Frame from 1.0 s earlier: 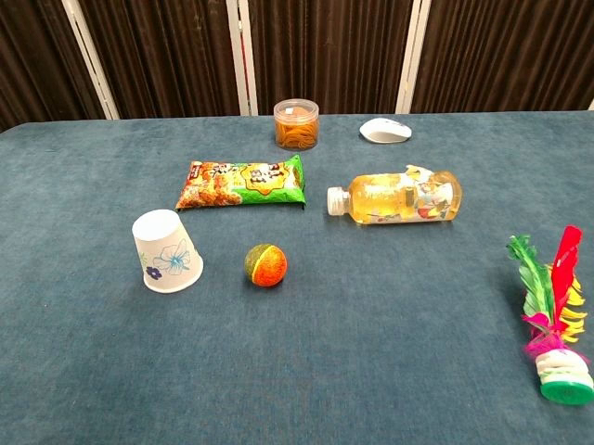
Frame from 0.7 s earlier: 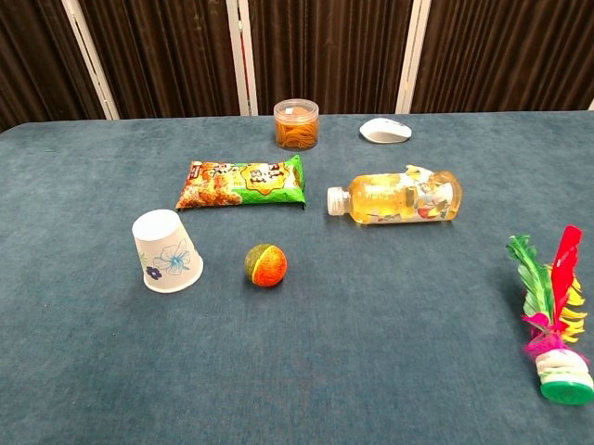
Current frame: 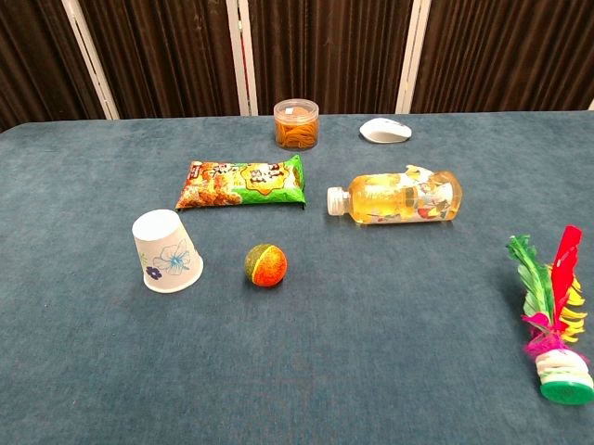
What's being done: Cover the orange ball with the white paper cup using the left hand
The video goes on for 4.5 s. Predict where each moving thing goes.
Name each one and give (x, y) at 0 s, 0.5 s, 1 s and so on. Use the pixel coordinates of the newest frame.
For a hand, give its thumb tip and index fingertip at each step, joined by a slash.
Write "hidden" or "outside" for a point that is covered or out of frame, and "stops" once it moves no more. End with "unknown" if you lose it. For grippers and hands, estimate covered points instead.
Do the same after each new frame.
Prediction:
white paper cup with blue flowers: (167, 251) (167, 251) (167, 251) (174, 241) (191, 216) (240, 210) (254, 232) (264, 257) stops
left five-fingered robot hand: outside (54, 236)/(102, 135) (137, 255)/(176, 181) (159, 239)/(186, 185) (179, 210)/(197, 166) (230, 202)/(246, 160) (247, 226)/(262, 180) (218, 261)/(252, 177) (165, 243)/(202, 148) outside

